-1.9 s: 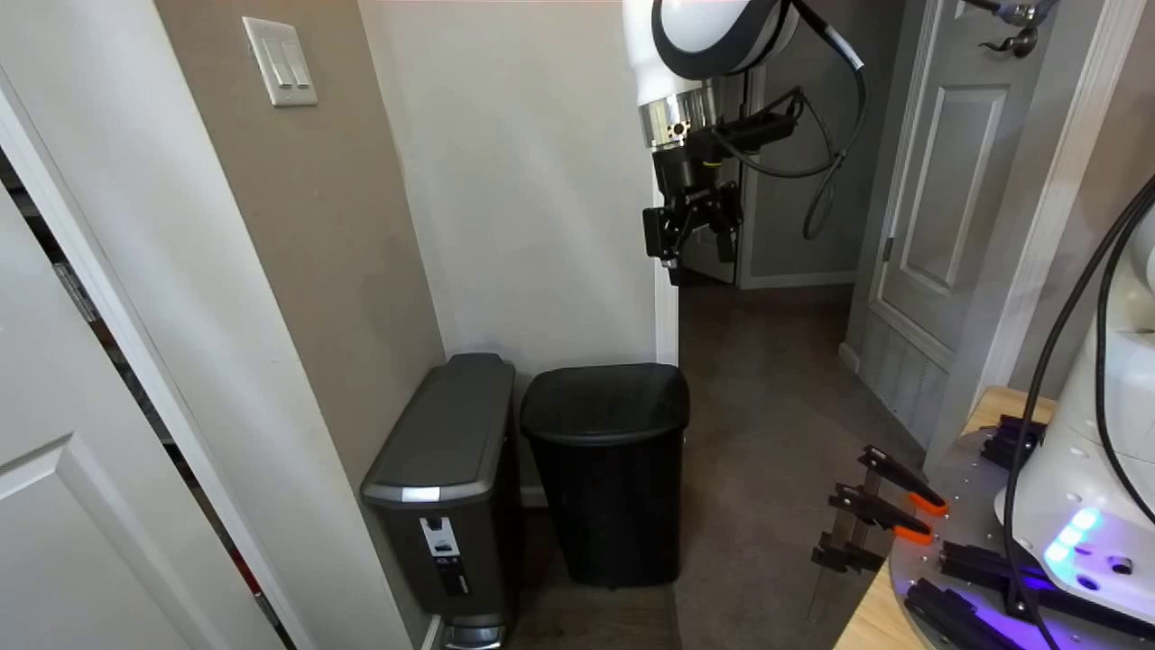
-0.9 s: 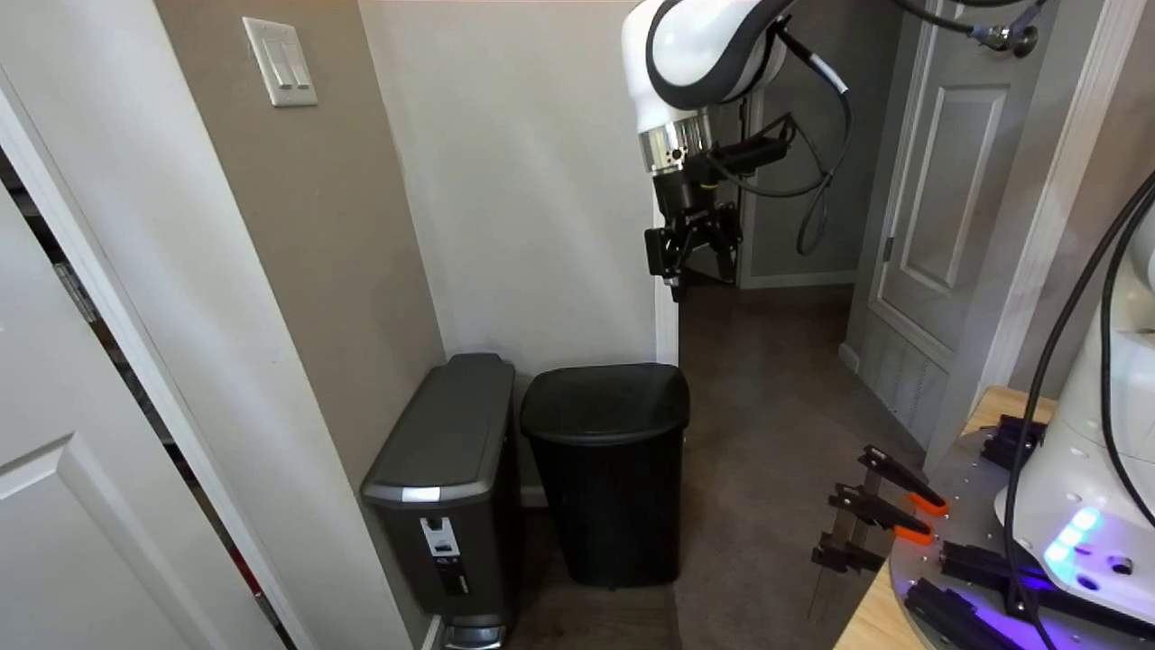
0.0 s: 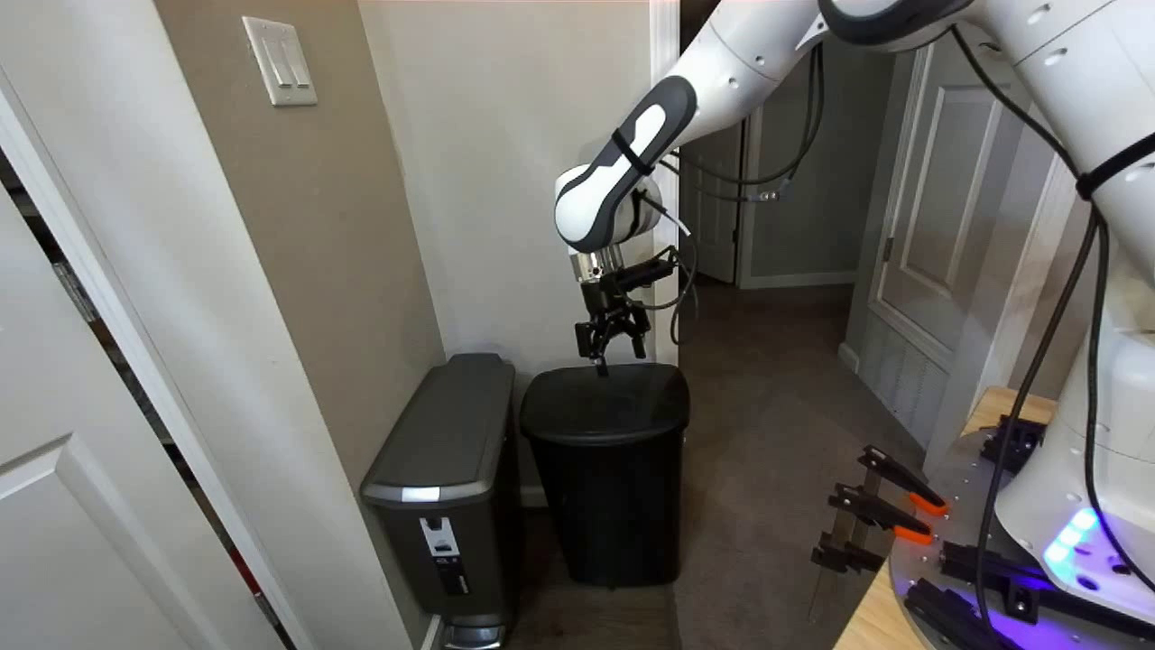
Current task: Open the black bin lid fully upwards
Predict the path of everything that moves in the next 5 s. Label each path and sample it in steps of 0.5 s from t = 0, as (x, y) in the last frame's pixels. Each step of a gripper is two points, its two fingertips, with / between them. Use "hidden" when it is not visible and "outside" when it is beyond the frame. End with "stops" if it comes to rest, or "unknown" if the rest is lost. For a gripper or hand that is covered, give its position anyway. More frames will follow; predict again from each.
gripper: (641, 358)/(606, 375) (620, 371)/(586, 390) (620, 370)/(587, 389) (613, 367)/(580, 385) (583, 386)/(554, 404) (586, 405)/(563, 429) (583, 404)/(561, 428) (583, 404)/(561, 429) (577, 413)/(559, 446) (582, 426)/(569, 467) (600, 427)/(595, 470)

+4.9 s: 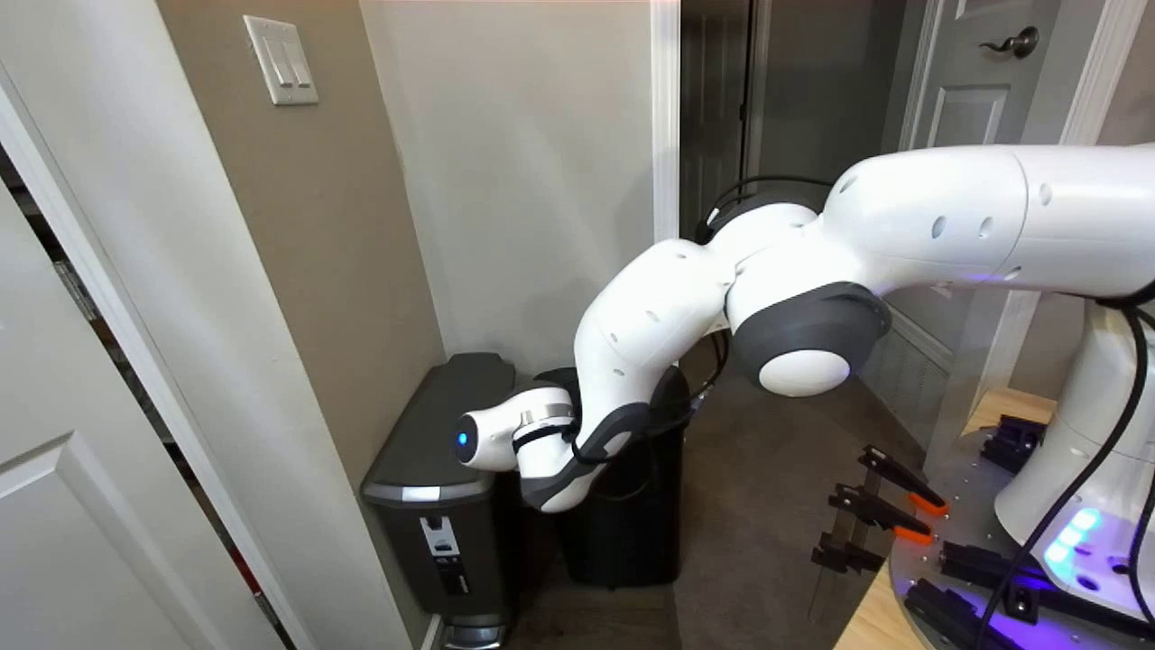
black bin lid: (605, 403) (605, 403) (605, 403) (605, 403) (605, 399) (605, 390) (603, 381) (603, 370) (603, 358) (603, 346) (603, 337)
gripper: (598, 427)/(593, 470) (607, 424)/(603, 466) (607, 423)/(603, 466) (607, 407)/(600, 448) (611, 406)/(601, 445) (607, 390)/(598, 427) (594, 372)/(586, 409) (593, 359)/(583, 395) (588, 330)/(573, 364) (587, 311)/(570, 343) (595, 298)/(574, 327)

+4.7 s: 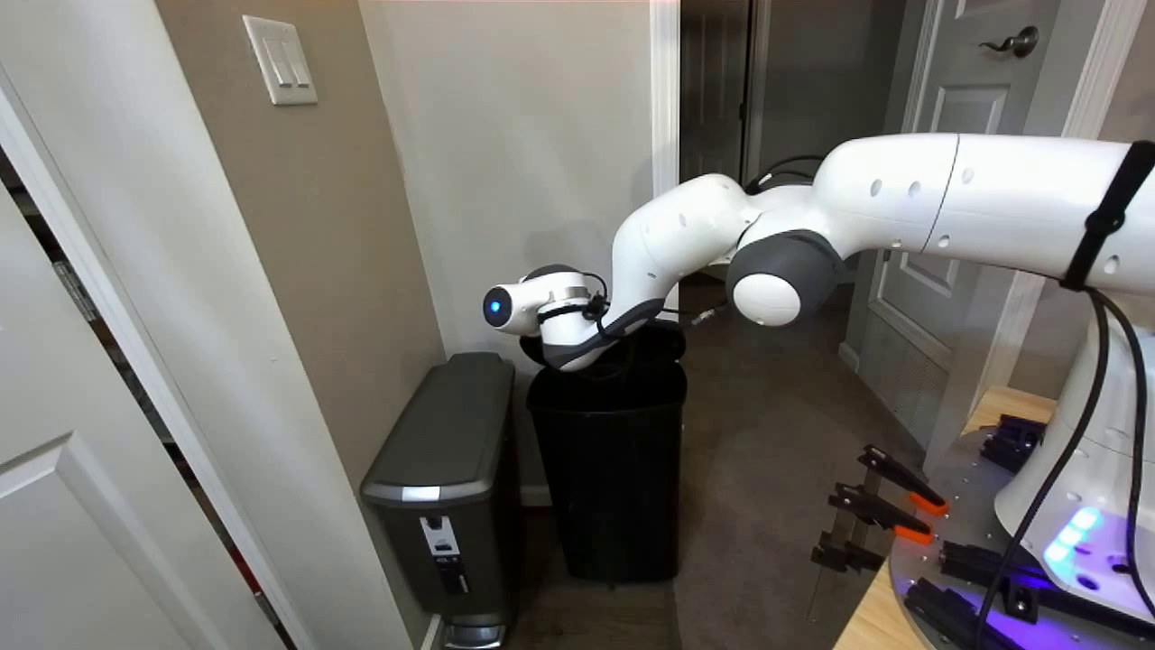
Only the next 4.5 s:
black bin lid: (603, 343) (603, 335) (603, 332) (603, 329) (602, 324) stops
gripper: (588, 307)/(570, 338) (598, 292)/(576, 320) (599, 284)/(575, 310) (597, 284)/(575, 311) (596, 278)/(573, 303) (590, 257)/(564, 279) (590, 259)/(562, 279) (594, 255)/(564, 270) (597, 246)/(566, 257) (597, 244)/(566, 254)

